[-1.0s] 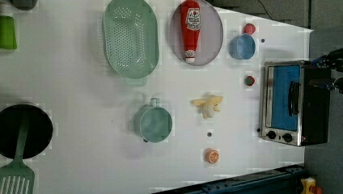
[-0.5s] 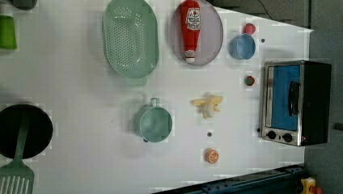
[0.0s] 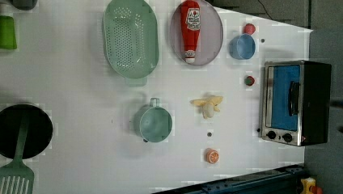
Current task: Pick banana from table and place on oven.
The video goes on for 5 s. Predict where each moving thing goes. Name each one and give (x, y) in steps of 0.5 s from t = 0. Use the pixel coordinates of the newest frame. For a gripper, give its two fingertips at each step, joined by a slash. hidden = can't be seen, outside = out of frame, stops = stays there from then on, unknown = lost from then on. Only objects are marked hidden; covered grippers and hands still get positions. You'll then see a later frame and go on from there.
plush peeled banana: (208, 106) (208, 106) (208, 106) (207, 106) (207, 106) (226, 102) (253, 97) (317, 86) (336, 97) (329, 110) (322, 109)
robot gripper: outside (233, 101)/(249, 118) (226, 101)/(240, 116) (217, 101)/(228, 113) (207, 100)/(216, 109) (223, 97)/(231, 104) (250, 92)/(259, 99) (305, 78)/(317, 86) outside (328, 103)/(336, 112) (324, 99)/(329, 113)

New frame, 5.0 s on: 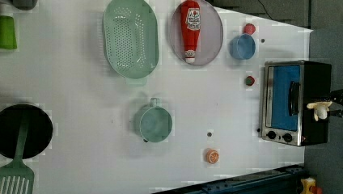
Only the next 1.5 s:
robot gripper: (323, 99)/(328, 113) (331, 95)/(341, 111) outside outside

